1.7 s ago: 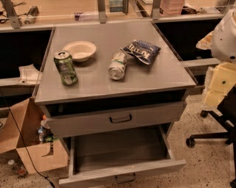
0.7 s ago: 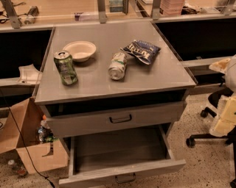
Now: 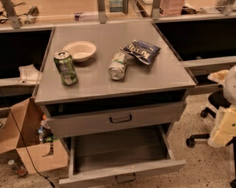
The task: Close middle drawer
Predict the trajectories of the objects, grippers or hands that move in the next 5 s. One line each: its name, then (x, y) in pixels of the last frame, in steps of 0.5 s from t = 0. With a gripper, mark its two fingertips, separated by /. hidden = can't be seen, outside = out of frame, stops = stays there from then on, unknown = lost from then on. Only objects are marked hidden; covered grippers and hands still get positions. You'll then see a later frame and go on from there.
robot gripper: (208, 77)/(211, 144) (208, 95)/(209, 159) (207, 104)/(207, 167) (204, 112)/(205, 174) (200, 124)/(201, 185) (200, 128)/(199, 181) (195, 138)/(194, 168) (193, 149)/(193, 156) (190, 157)/(190, 159) (185, 163)/(185, 166) (183, 170)/(183, 172)

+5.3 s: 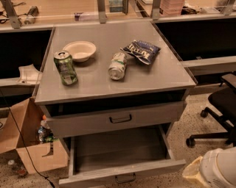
robot gripper: (183, 174)/(183, 176) (177, 184)/(178, 186) (176, 186)/(176, 187) (172, 187)/(172, 187) (168, 187)/(169, 187) (160, 187)/(161, 187) (155, 187)/(156, 187) (151, 181)/(152, 184) (147, 175)/(148, 177) (144, 170)/(146, 173) (144, 171)/(145, 173)

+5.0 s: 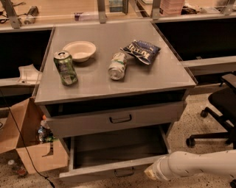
gray drawer with black handle: (120, 154) (119, 151) (118, 148) (118, 146) (118, 145) (117, 143) (117, 140) stops
robot gripper: (144, 171)/(145, 173) (142, 166)/(143, 168) (140, 161)/(141, 163) (139, 156)/(140, 158) (139, 154)/(140, 156) (138, 151)/(139, 153) (137, 147)/(138, 149) (136, 146)/(137, 148) (136, 145)/(137, 147) (136, 147)/(137, 149) (140, 152)/(142, 155)

